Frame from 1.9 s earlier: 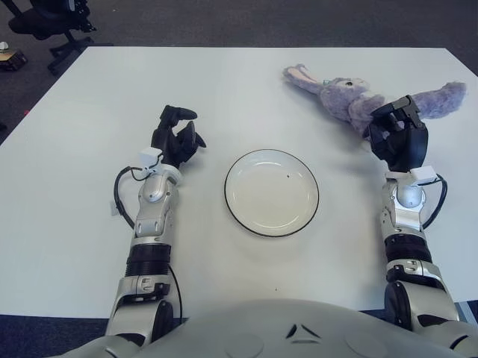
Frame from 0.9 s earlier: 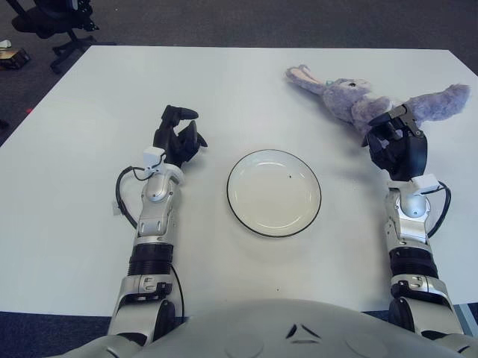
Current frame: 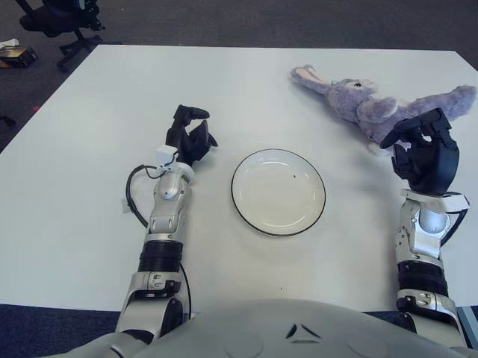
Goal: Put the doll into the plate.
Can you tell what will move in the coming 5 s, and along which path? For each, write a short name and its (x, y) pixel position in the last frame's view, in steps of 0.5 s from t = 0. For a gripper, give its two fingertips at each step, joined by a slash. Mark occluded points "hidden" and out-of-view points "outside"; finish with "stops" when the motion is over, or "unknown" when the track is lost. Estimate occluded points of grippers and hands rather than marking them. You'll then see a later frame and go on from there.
right gripper: (395, 145)/(380, 147) (379, 149)/(379, 136) (363, 149)/(376, 123) (358, 145)/(369, 111) (354, 142)/(361, 94) (355, 131)/(363, 78) (359, 125)/(369, 71) (362, 119)/(374, 64) (364, 119)/(377, 65) (363, 129)/(375, 79) (363, 135)/(374, 88)

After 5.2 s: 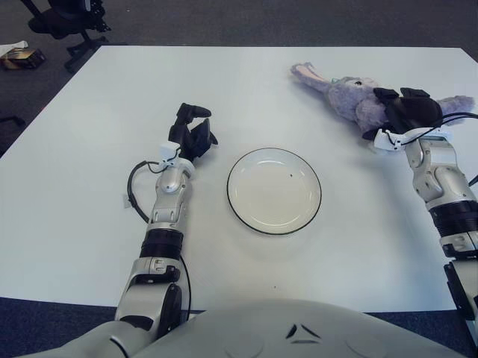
purple plush rabbit doll: (385, 106) (386, 104) (392, 103) (396, 102) (399, 102) (397, 103) (389, 103) (376, 103) (363, 104) (349, 104) (343, 96)
right gripper: (362, 136)/(374, 91) (364, 132)/(379, 90) (367, 129)/(386, 89) (371, 126)/(392, 90) (372, 124)/(394, 92) (373, 123)/(392, 93) (372, 126)/(386, 95) (365, 129)/(376, 98) (355, 131)/(364, 100) (346, 133)/(351, 102) (341, 126)/(346, 98)

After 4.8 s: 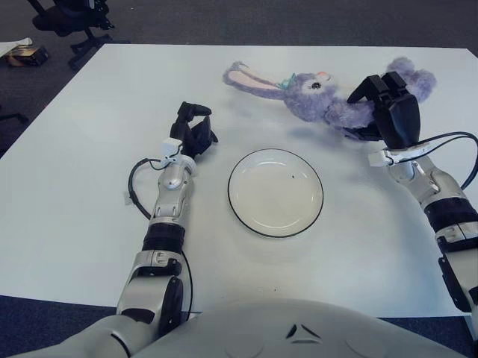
purple plush rabbit doll: (344, 101) (341, 87) (341, 77) (325, 85) (311, 108) (306, 124) (301, 137) (297, 143) (293, 148) (290, 151) (288, 151)
left gripper: (217, 142)/(211, 113) (217, 142)/(211, 113) (218, 141)/(212, 112) (217, 140)/(212, 111) (217, 139)/(212, 110) (217, 138)/(211, 110) (215, 135)/(209, 108) (214, 134)/(208, 106) (213, 131)/(208, 104) stops
right gripper: (341, 131)/(347, 101) (340, 119)/(344, 94) (341, 111)/(346, 84) (330, 114)/(341, 86) (319, 126)/(338, 97) (318, 138)/(338, 107) (315, 153)/(333, 121) (313, 162)/(330, 126) (315, 169)/(327, 130) (315, 171)/(324, 132) (317, 170)/(322, 131)

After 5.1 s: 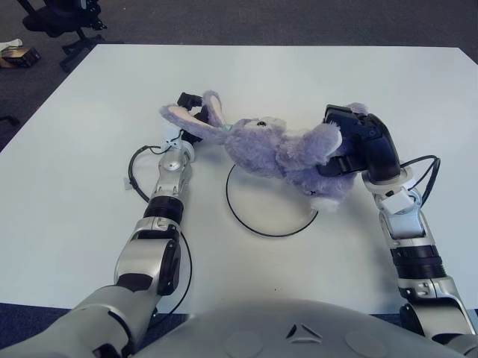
purple plush rabbit doll: (288, 151) (290, 148) (288, 145) (291, 147) (292, 148) (293, 149) (295, 149) (298, 150) (299, 150) (303, 150) (298, 150)
right gripper: (317, 170)/(322, 131) (321, 181)/(317, 138) (313, 175)/(310, 136) (310, 176)/(293, 122) (316, 184)/(285, 111) (325, 182)/(287, 112) (327, 168)/(294, 128) (329, 153)/(300, 145) (391, 116)/(343, 105) (455, 74)/(388, 64) (457, 76)/(394, 53)

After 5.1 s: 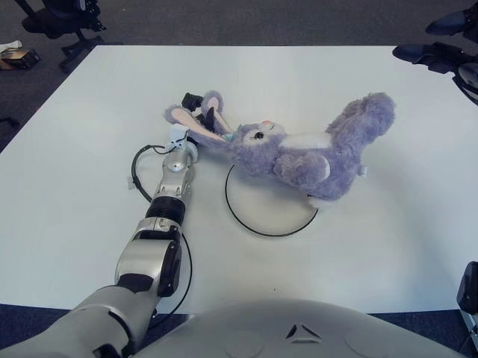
right gripper: (454, 78)/(393, 52) (437, 57)/(398, 48) (404, 72)/(388, 73) (384, 92)/(379, 85) (382, 108)/(371, 97) (375, 122)/(364, 108) (368, 130)/(357, 116) (362, 135)/(352, 121) (356, 140)/(345, 125) (348, 146)/(338, 128) (344, 149)/(333, 131)

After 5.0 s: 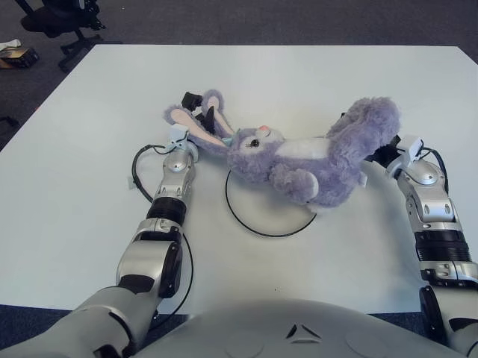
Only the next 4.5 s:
right gripper: (344, 149)/(333, 131) (344, 152)/(329, 131) (346, 151)/(332, 130) (345, 151)/(332, 131) (352, 145)/(338, 128) (357, 142)/(344, 125) (361, 140)/(350, 121) (366, 137)/(356, 117) (362, 140)/(354, 120) (359, 142)/(353, 123)

